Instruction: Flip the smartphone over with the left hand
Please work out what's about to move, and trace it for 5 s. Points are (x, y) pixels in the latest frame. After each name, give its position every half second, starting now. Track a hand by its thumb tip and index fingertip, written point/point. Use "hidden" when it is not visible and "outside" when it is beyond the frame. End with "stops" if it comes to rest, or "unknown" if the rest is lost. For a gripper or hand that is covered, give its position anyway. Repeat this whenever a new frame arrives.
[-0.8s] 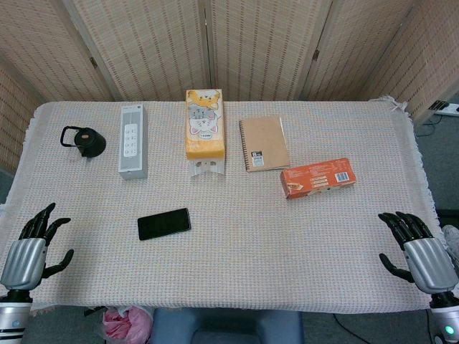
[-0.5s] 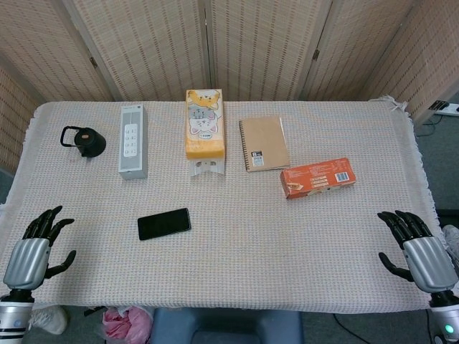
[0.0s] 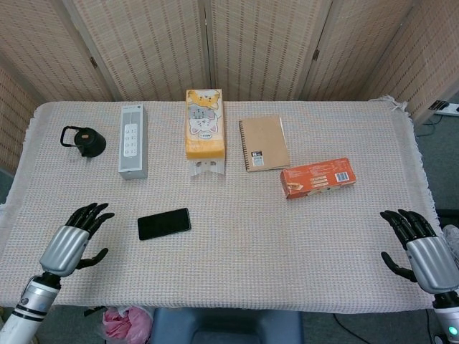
smartphone with blue back: (164, 224) (164, 224) (164, 224) (163, 223) (163, 221) (163, 221) (163, 221) (166, 221) (174, 222) (187, 222) (180, 216)
left robot hand: (107, 249)/(114, 214) (147, 248)/(163, 215) (162, 245)/(180, 213) (155, 238)/(171, 207) (152, 235)/(165, 204) (161, 235)/(173, 205) (169, 234)/(178, 207) (174, 234)/(183, 209) (181, 235)/(190, 209) (193, 234)/(201, 207) (179, 228)/(184, 199)
right robot hand: (383, 252)/(381, 214) (386, 252)/(385, 213) (387, 252)/(387, 213) (388, 252)/(387, 213) (389, 253)/(387, 213) (392, 254)/(392, 214) stops

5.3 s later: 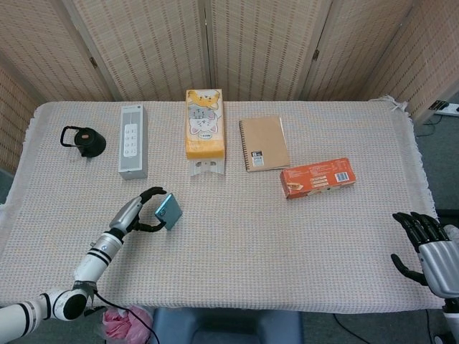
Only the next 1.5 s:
smartphone with blue back: (169, 212) (156, 211) stops
left robot hand: (164, 223)/(166, 192) (153, 214)/(149, 181) (128, 211)/(125, 175) (90, 227)/(87, 191)

